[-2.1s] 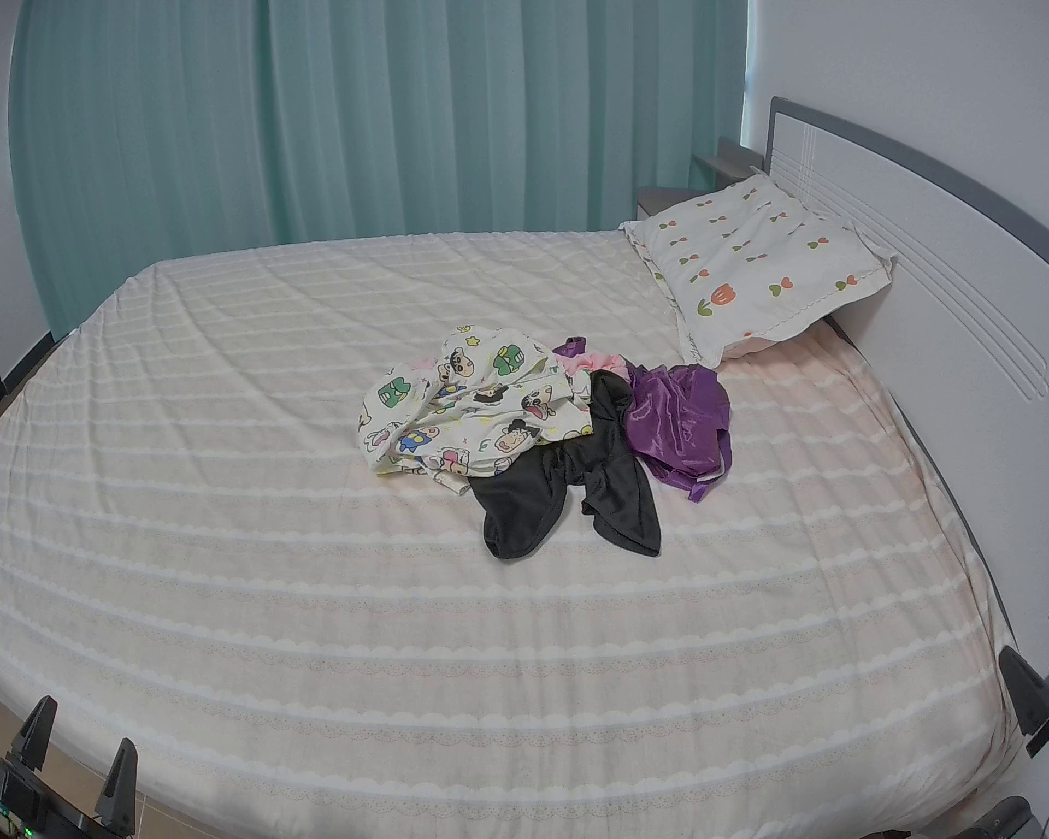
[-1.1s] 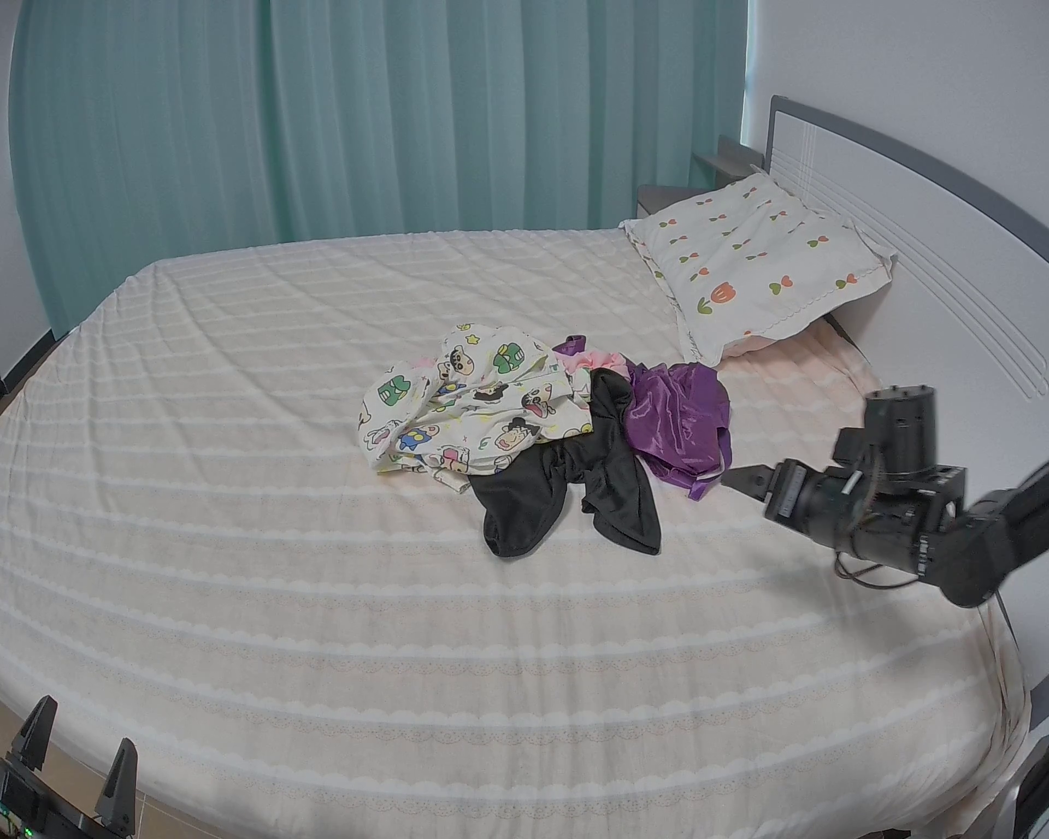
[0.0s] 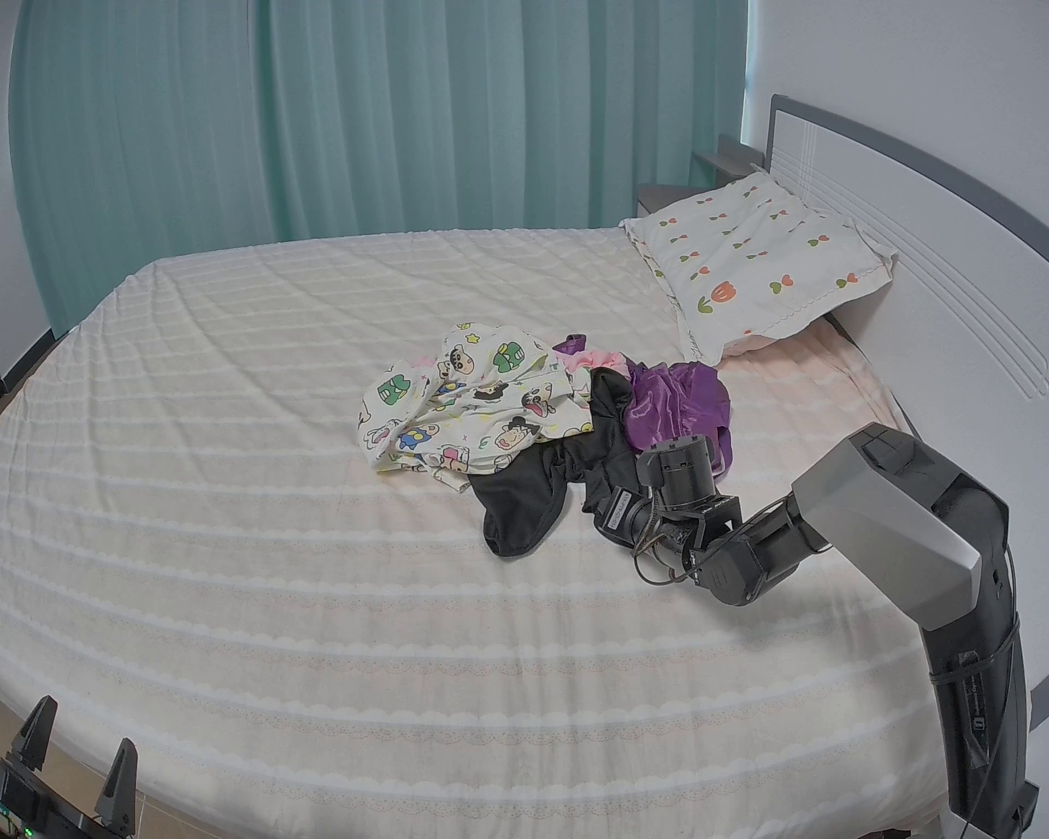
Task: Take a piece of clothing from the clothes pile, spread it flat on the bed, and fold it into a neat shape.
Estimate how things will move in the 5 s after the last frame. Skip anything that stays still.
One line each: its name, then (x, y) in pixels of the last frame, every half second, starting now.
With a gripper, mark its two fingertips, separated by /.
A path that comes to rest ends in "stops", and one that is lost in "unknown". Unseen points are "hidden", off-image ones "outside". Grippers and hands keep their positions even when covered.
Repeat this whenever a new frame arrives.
black T-shirt: (567, 462) (575, 469) (582, 473) (586, 474) (589, 474) (590, 474) (590, 474) (591, 472) (596, 466) (604, 461) (579, 541)
robot's left gripper: (53, 700)/(128, 742) (54, 700)/(130, 743) (28, 639)/(89, 680) (143, 564)/(212, 577) (327, 538)/(406, 519) (467, 527)/(537, 499) (484, 530)/(550, 503) (504, 538)/(508, 536) (466, 484)/(470, 481) (367, 299)/(371, 293) (302, 379)/(305, 374)
robot's right gripper: (606, 497)/(641, 514) (642, 537)/(646, 539) (665, 545)/(669, 547) (678, 539)/(681, 542) (691, 538)/(694, 542) (693, 540)/(696, 544) (693, 542)/(697, 545) (693, 537)/(696, 540) (706, 497)/(709, 501) (850, 277)/(848, 282) (831, 344)/(829, 349)

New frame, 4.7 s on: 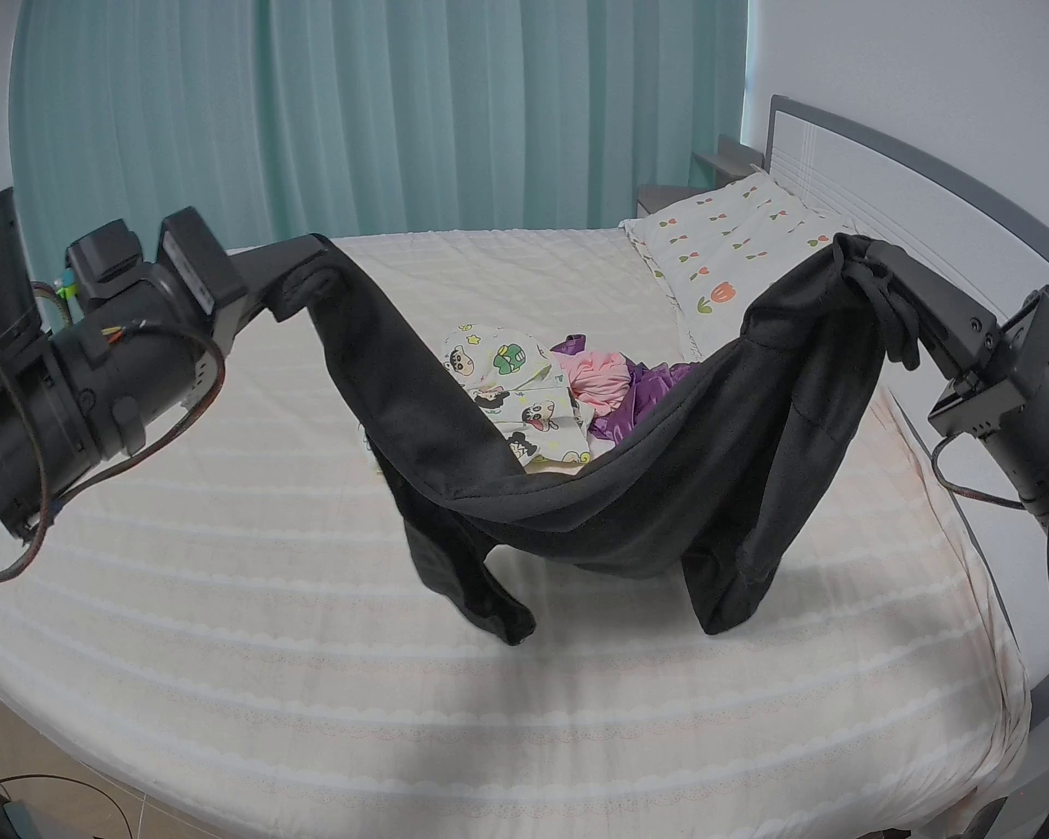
black T-shirt: (606, 459) (570, 566) (570, 572) (571, 561) (575, 557) (576, 555) (561, 559) (547, 566) (543, 571) (541, 575) (539, 580)
robot's left gripper: (315, 253)/(318, 247) (311, 438)/(315, 434) (319, 507)/(323, 503) (315, 507)/(319, 503) (307, 496)/(311, 492) (298, 492)/(301, 488) (253, 458)/(255, 453) (225, 440)/(228, 435) (219, 438)/(221, 433) (214, 441)/(216, 436) (224, 471)/(227, 466)
robot's right gripper: (886, 240)/(883, 246) (799, 397)/(799, 401) (775, 444)/(775, 447) (776, 443)/(777, 446) (782, 429)/(783, 432) (759, 409)/(761, 412) (738, 388)/(741, 391) (738, 390)/(741, 394) (752, 385)/(755, 388) (765, 391)/(767, 395) (782, 423)/(784, 426)

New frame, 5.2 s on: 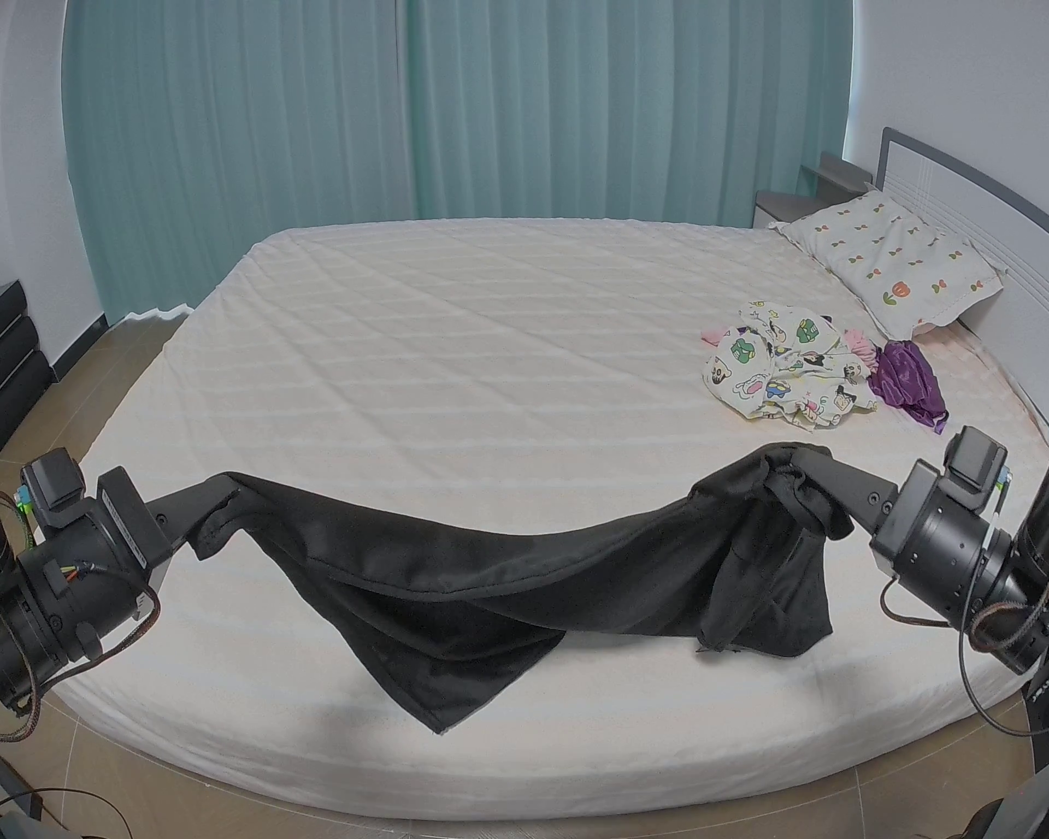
black T-shirt: (538, 582) (556, 496) (574, 410) (546, 465) (555, 521) (563, 582) (569, 642) (566, 660) stops
robot's left gripper: (227, 489)/(229, 485) (184, 405)/(186, 399) (161, 322)/(163, 314) (240, 349)/(243, 342) (301, 361)/(304, 355) (335, 390)/(338, 386) (344, 440)/(354, 423) (312, 486)/(351, 424) (295, 551)/(334, 487) (291, 585)/(325, 517) (293, 602)/(325, 536)
robot's right gripper: (805, 449)/(807, 452) (934, 309)/(932, 314) (944, 41)/(943, 49) (798, 149)/(800, 154) (765, 202)/(768, 207) (742, 248)/(744, 253) (699, 289)/(739, 347) (718, 376)/(764, 426) (719, 501)/(774, 539) (698, 540)/(751, 569) (729, 554)/(732, 556)

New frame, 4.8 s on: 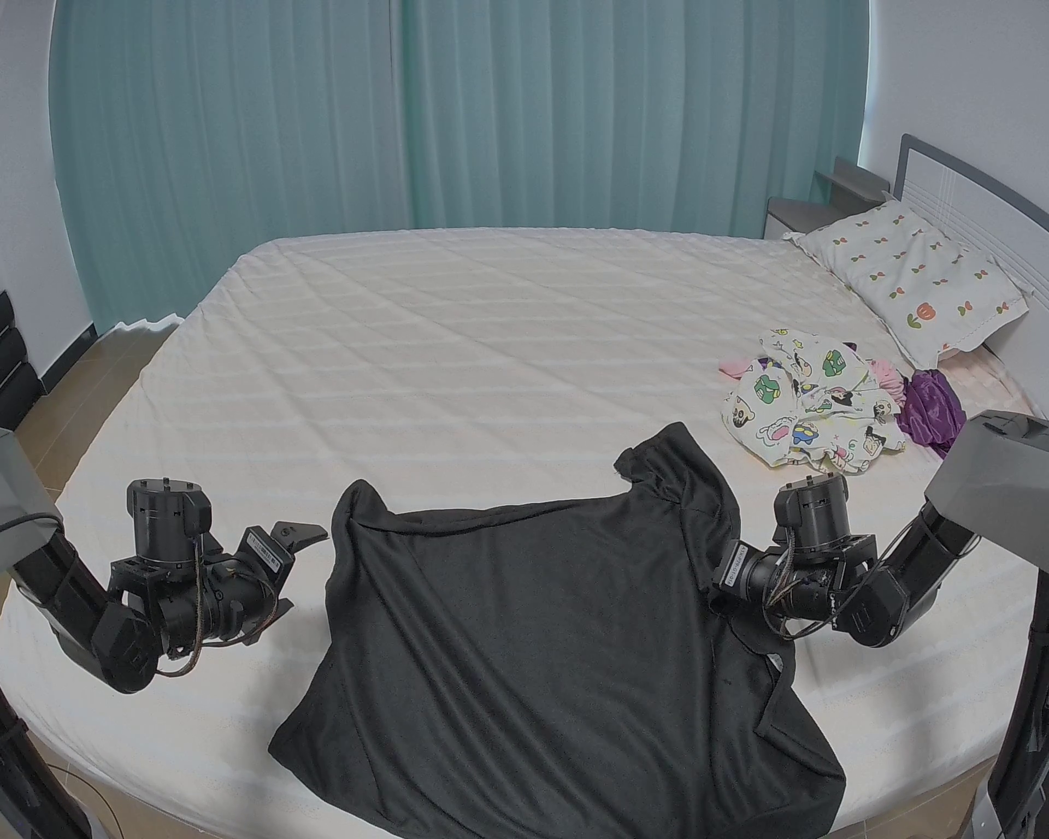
black T-shirt: (566, 660) (570, 655) (573, 653) (575, 652) (575, 650) (574, 624) (572, 578) (572, 561) stops
robot's left gripper: (291, 600)/(326, 534) (292, 613)/(324, 548) (294, 626)/(327, 562) (294, 629)/(327, 566) (286, 644)/(323, 585) (276, 682)/(317, 628) (280, 693)/(322, 640) (301, 660)/(339, 602) (325, 657)/(347, 626) (310, 667)/(312, 664) (298, 694)/(301, 692)
robot's right gripper: (718, 568)/(722, 570) (776, 503)/(779, 505) (809, 480)/(811, 483) (808, 469)/(845, 513) (822, 552)/(860, 600) (824, 578)/(861, 628) (822, 586)/(859, 635) (813, 588)/(850, 637) (803, 619)/(844, 662) (797, 657)/(845, 691) (792, 667)/(840, 701)

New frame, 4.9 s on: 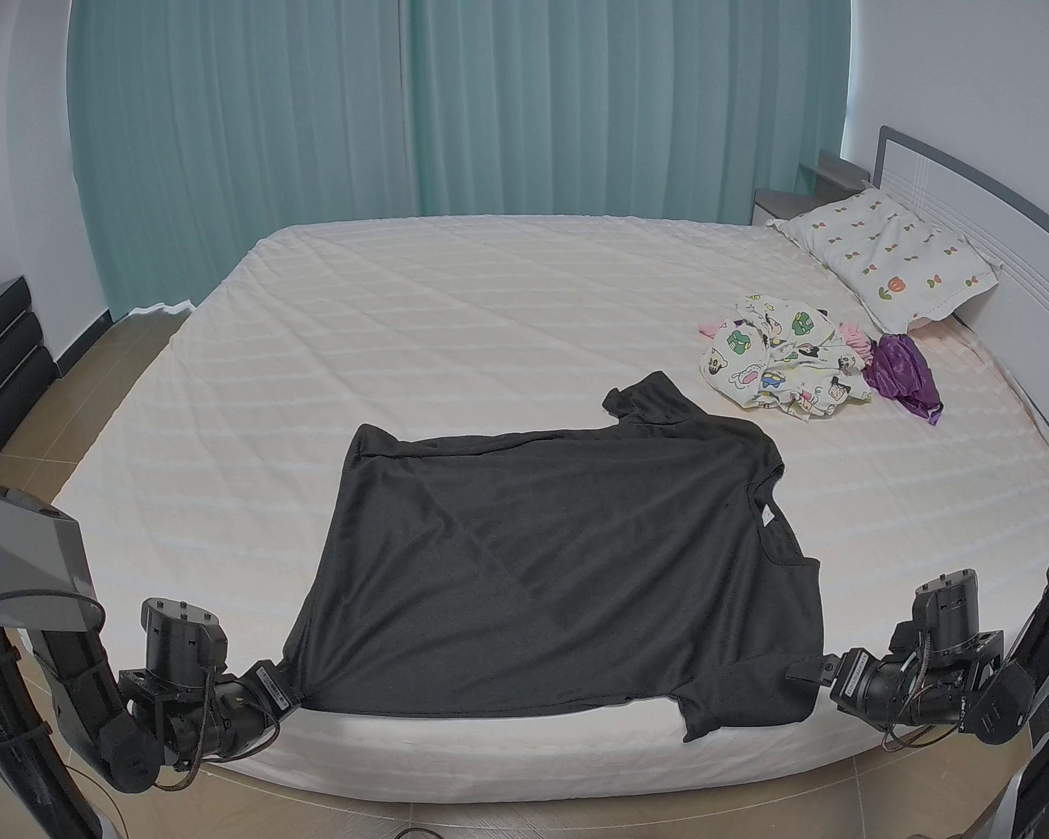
black T-shirt: (564, 562) (564, 562) (566, 556) (567, 539) stops
robot's left gripper: (298, 697)/(301, 695) (299, 682)/(302, 680) (297, 658)/(299, 655) (298, 613)/(300, 610) (296, 603)/(298, 600) (290, 604)/(292, 600) (289, 605)/(291, 601) (289, 606)/(291, 603) (290, 606)/(292, 602) (289, 609)/(291, 605) (282, 613)/(284, 609)
robot's right gripper: (793, 667)/(841, 700) (789, 651)/(829, 683) (809, 620)/(811, 622) (794, 538)/(796, 541) (780, 508)/(810, 553) (767, 596)/(802, 626) (731, 618)/(773, 636) (733, 638)/(780, 644) (716, 647)/(761, 643) (762, 663)/(765, 662) (769, 661)/(790, 661)

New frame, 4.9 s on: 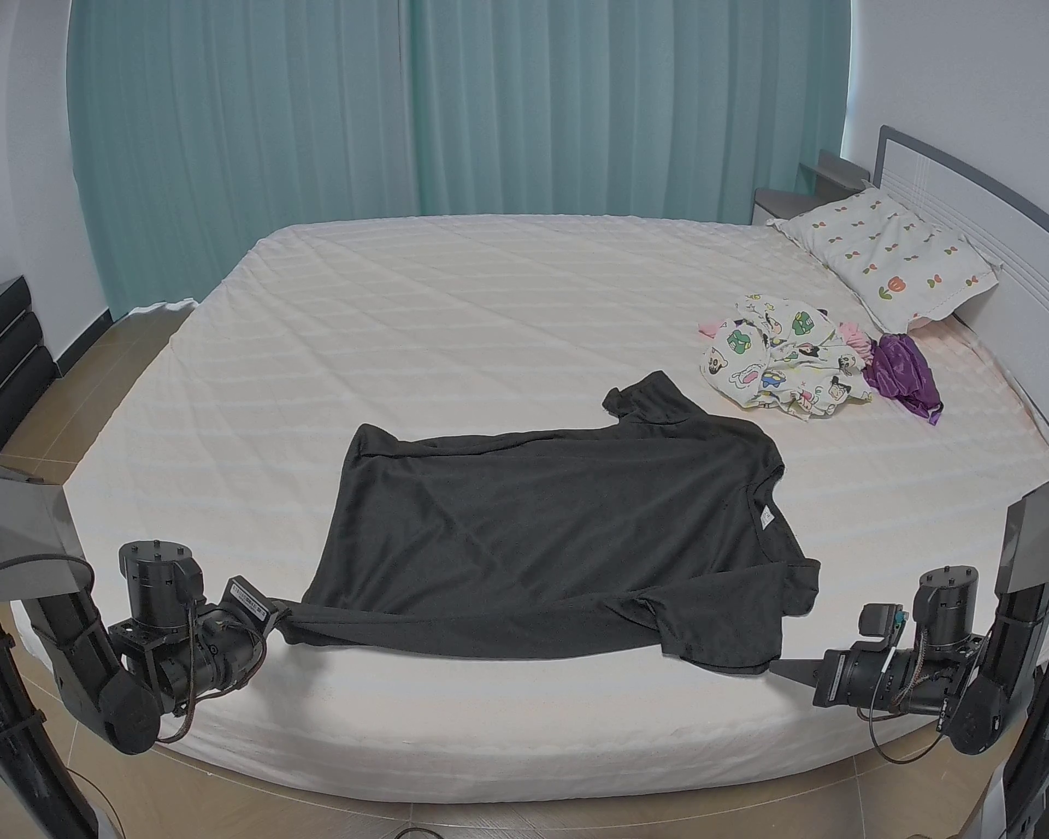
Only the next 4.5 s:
black T-shirt: (567, 534) (567, 535) (567, 537) (567, 539) (563, 558) (561, 575) (560, 582) (560, 582) (566, 582) (587, 588)
robot's left gripper: (283, 611)/(285, 608) (280, 616)/(282, 612) (280, 615)/(282, 611) (277, 618)/(278, 614) (268, 647)/(271, 644) (275, 700)/(278, 698) (260, 726)/(312, 693) (258, 654)/(307, 605) (284, 626)/(328, 571) (287, 631)/(331, 577)
robot's right gripper: (775, 660)/(781, 660) (758, 658)/(802, 661) (741, 655)/(767, 662) (781, 666)/(784, 667) (821, 717)/(824, 717) (841, 727)/(844, 727) (833, 719)/(872, 719) (850, 621)/(888, 647) (844, 600)/(878, 636) (839, 607)/(874, 643)

